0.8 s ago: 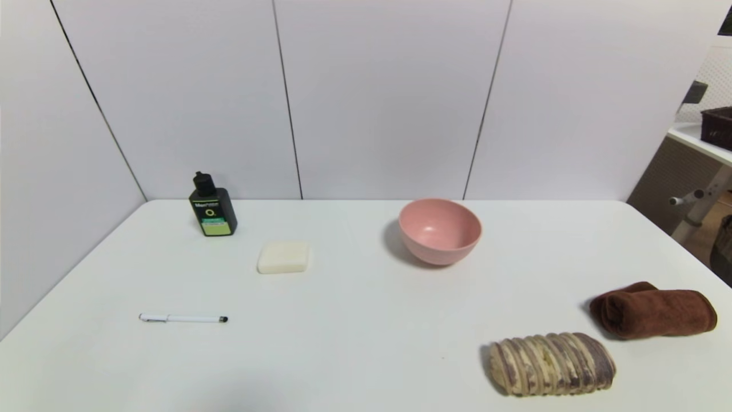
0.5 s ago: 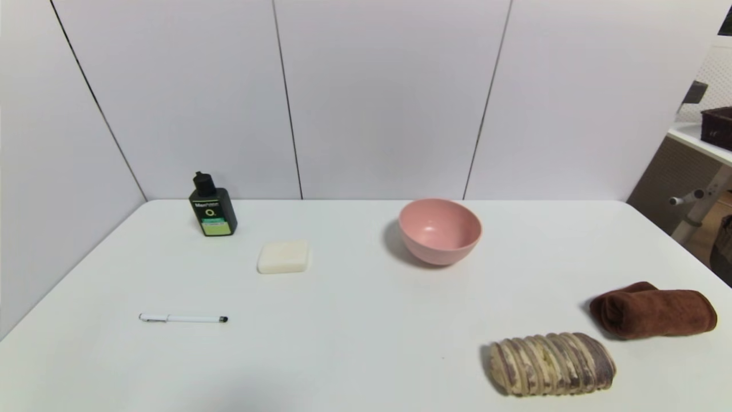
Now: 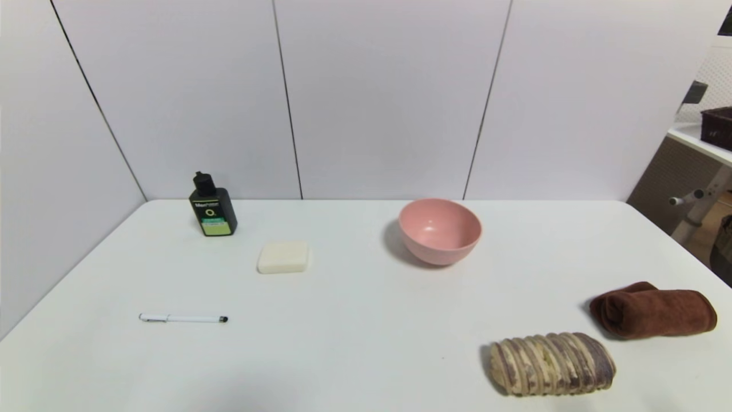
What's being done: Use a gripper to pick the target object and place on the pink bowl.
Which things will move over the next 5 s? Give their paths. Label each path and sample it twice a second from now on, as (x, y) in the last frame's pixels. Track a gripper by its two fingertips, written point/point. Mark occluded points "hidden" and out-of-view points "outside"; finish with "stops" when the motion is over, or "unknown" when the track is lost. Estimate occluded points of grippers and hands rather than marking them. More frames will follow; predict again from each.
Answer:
robot's right gripper: outside outside (684, 239)/outside (642, 215)/(730, 240) (633, 229)/(715, 275) (633, 242)/(708, 291) (631, 258)/(703, 308) (644, 264)/(716, 315) (645, 276)/(718, 329) (633, 275)/(702, 327) (626, 278)/(693, 329)

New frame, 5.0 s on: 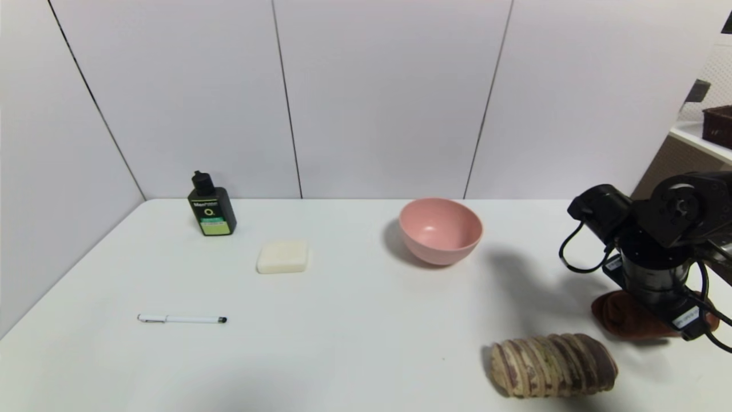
rolled brown towel: (653, 311) (653, 311) (653, 303) (593, 256) (534, 208) (483, 174) (466, 190) (448, 206) (441, 213) stops
robot's right gripper: (626, 278)/(693, 329) (638, 298)/(672, 323) (654, 298)/(665, 306) (651, 243)/(663, 249) (557, 168)/(568, 172) (469, 165)/(478, 168) (439, 182)/(447, 185) (434, 203)/(442, 204) (424, 206)/(454, 213) (428, 191)/(472, 202) (504, 172)/(563, 183)

